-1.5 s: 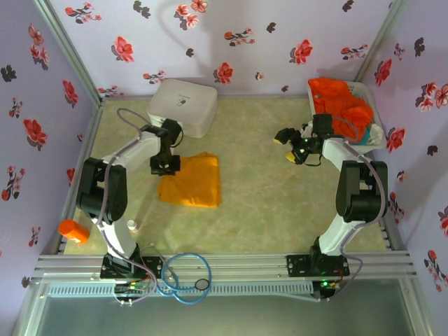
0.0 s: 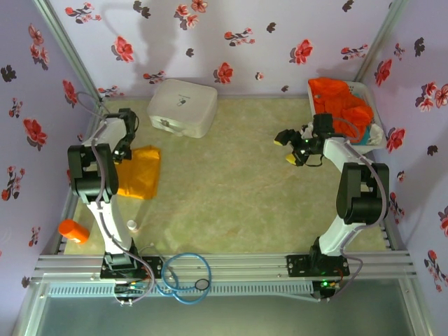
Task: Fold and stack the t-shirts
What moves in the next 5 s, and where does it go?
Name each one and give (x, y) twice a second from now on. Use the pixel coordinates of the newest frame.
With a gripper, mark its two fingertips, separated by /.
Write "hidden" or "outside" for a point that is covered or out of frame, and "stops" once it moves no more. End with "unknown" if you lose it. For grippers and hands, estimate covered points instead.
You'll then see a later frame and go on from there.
robot's left gripper: (109, 163)/(109, 163) (92, 162)/(111, 162) (119, 171)/(137, 166) (121, 178)/(138, 173) (122, 173)/(139, 168) (128, 168)/(145, 166) (122, 163)/(141, 159) (117, 154)/(141, 149) (122, 162)/(146, 159) (120, 158)/(144, 154) (117, 159)/(141, 154)
robot's right gripper: (275, 143)/(286, 157) (273, 144)/(283, 158) (273, 145)/(283, 159) (273, 146)/(284, 159) (273, 146)/(284, 159) (273, 146)/(284, 159) (273, 147)/(285, 161) (302, 144)/(324, 155) (309, 152)/(333, 159) (305, 156)/(328, 163) (306, 155)/(329, 161)

